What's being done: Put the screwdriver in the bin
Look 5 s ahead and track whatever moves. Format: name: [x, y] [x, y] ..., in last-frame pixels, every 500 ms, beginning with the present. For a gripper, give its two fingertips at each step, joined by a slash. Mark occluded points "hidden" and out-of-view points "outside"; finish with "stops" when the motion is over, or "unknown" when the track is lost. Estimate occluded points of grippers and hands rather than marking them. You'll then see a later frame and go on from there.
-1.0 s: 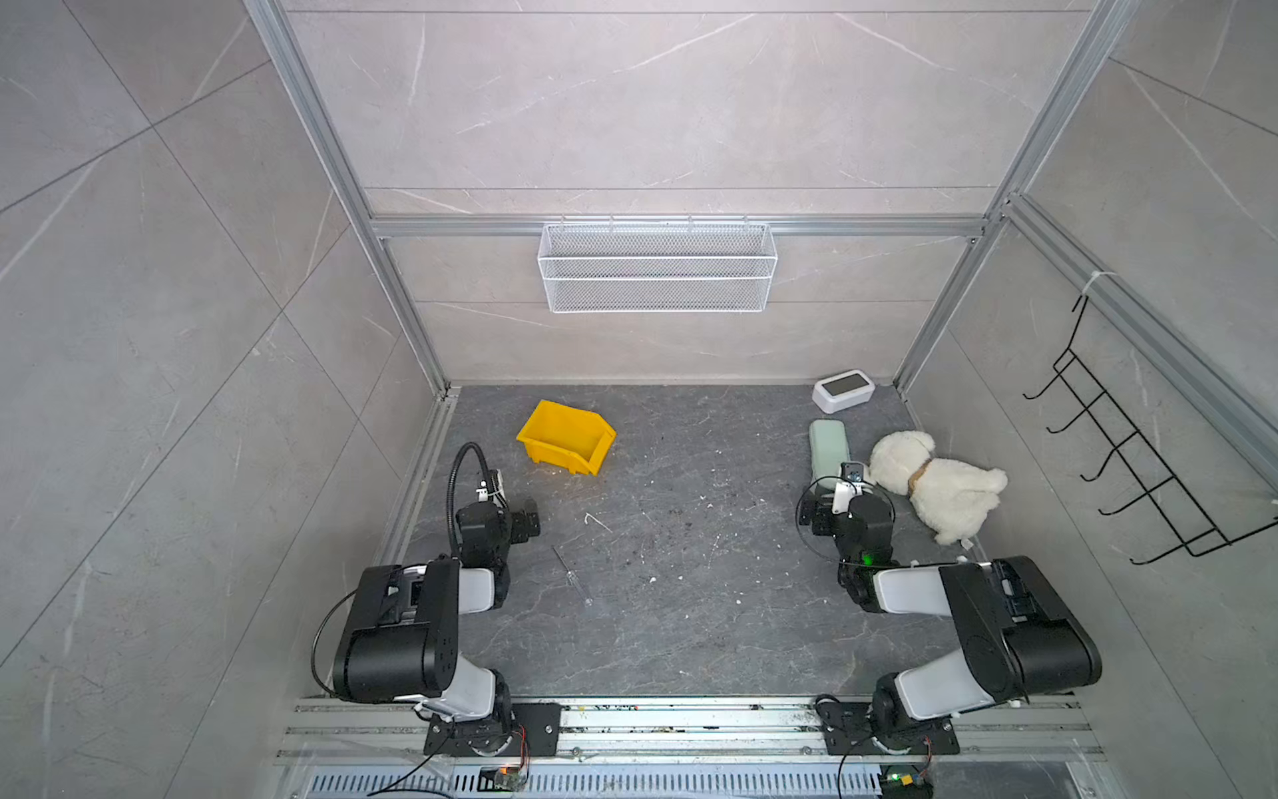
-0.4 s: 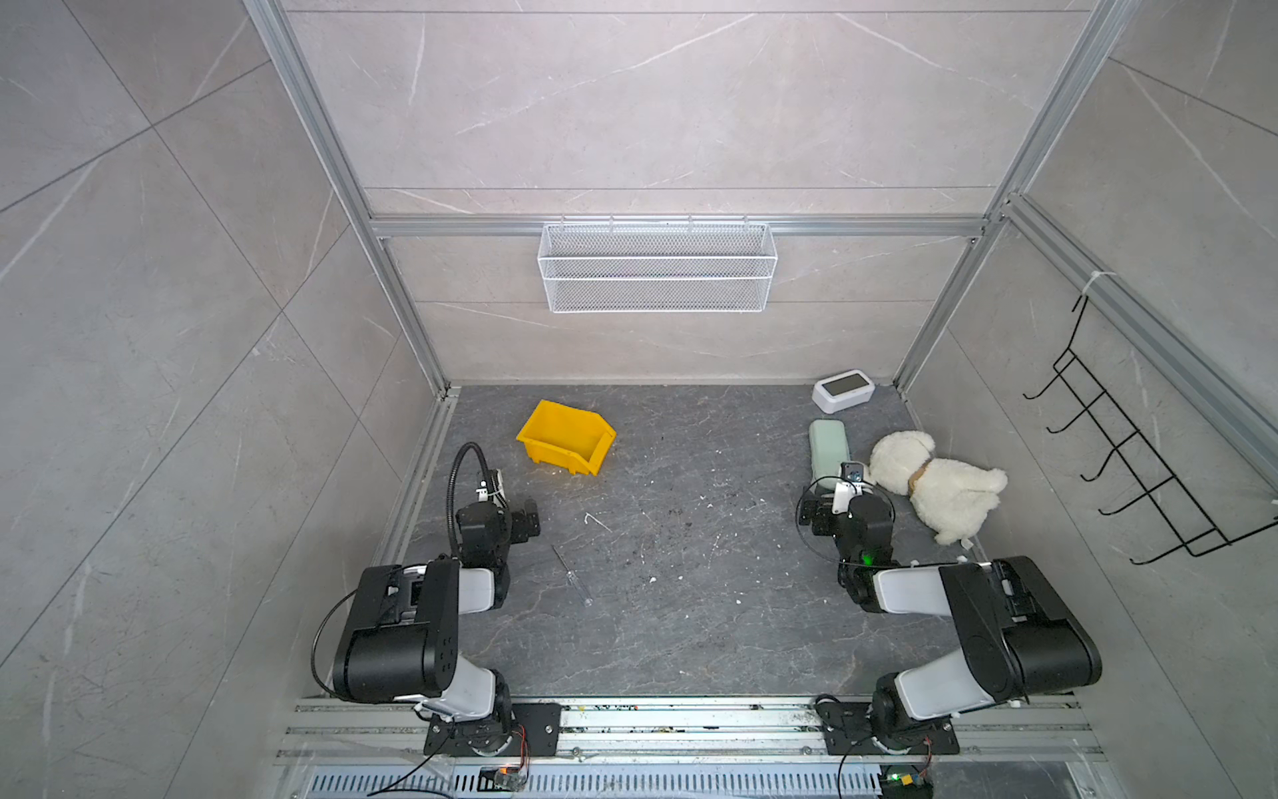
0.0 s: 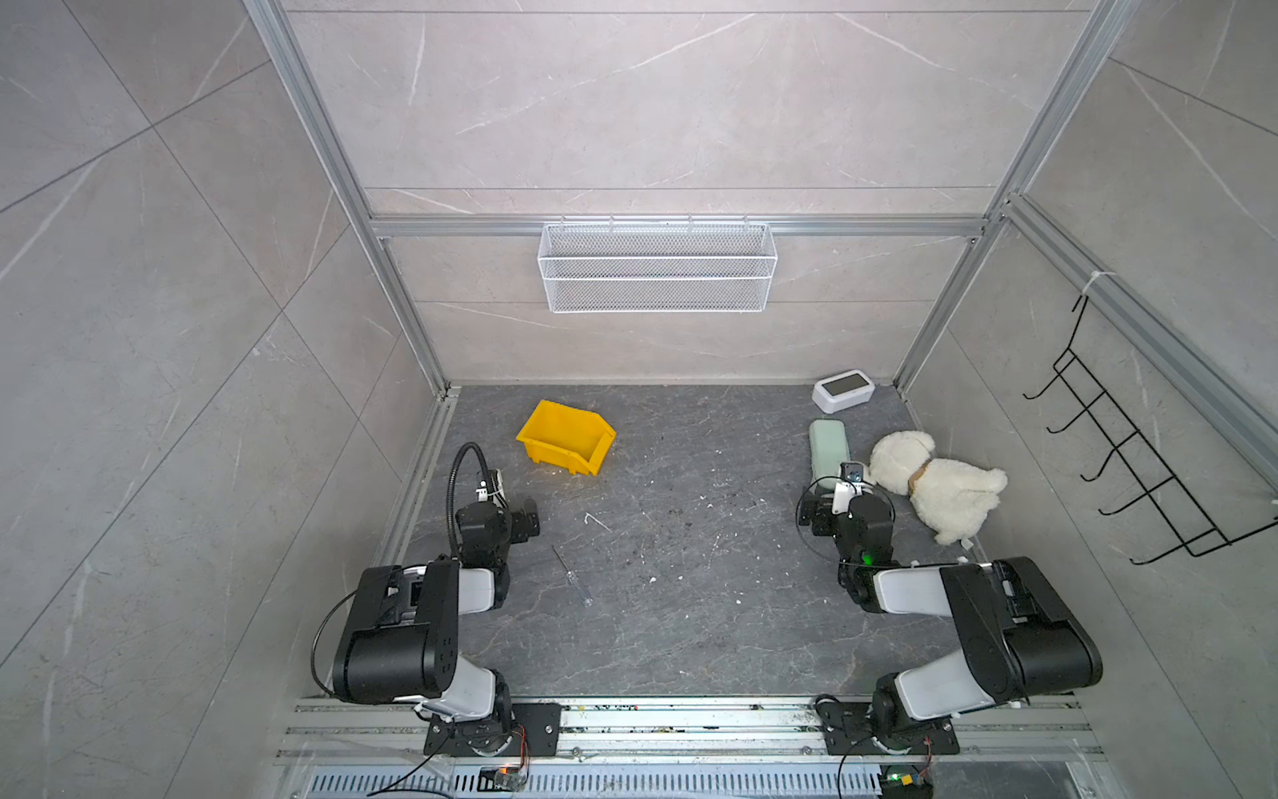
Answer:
small clear-handled screwdriver: [571, 577] [571, 577] [571, 577] [571, 577] [571, 577] hidden hidden hidden hidden [571, 447] hidden
left gripper: [463, 505]/[533, 501] [465, 494]/[543, 489] [506, 510]/[580, 509] [540, 556]/[593, 556] [546, 609]/[592, 575] [561, 596]/[581, 587] [563, 589]/[577, 581] [569, 526]/[581, 519] [561, 475]/[573, 469] [555, 449]/[569, 443] [560, 451]/[574, 443]
right gripper: [803, 493]/[875, 491] [793, 482]/[871, 473] [738, 512]/[806, 473] [687, 589]/[719, 513] [673, 614]/[695, 536] [673, 619]/[693, 539] [673, 617]/[693, 539] [667, 576]/[702, 507] [651, 535]/[695, 481] [641, 521]/[687, 469] [644, 520]/[690, 468]

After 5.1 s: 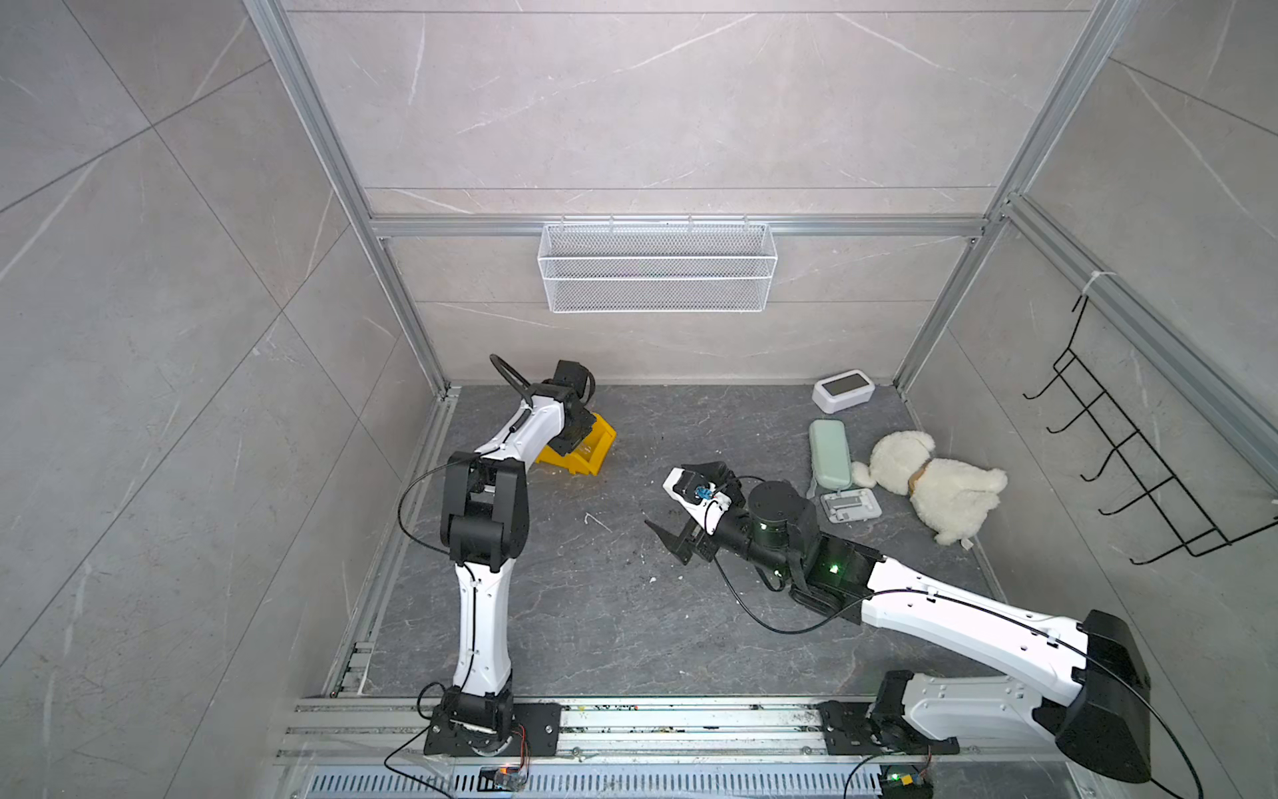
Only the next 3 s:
left gripper: [561, 451]/[575, 443] [551, 446]/[594, 423] [529, 417]/[596, 403] [489, 483]/[569, 473] [475, 513]/[545, 507] [459, 505]/[529, 499] [459, 505]/[529, 499]
right gripper: [645, 519]/[691, 467] [647, 519]/[696, 468] [670, 511]/[729, 470] [738, 498]/[808, 476] [795, 492]/[868, 490] stops

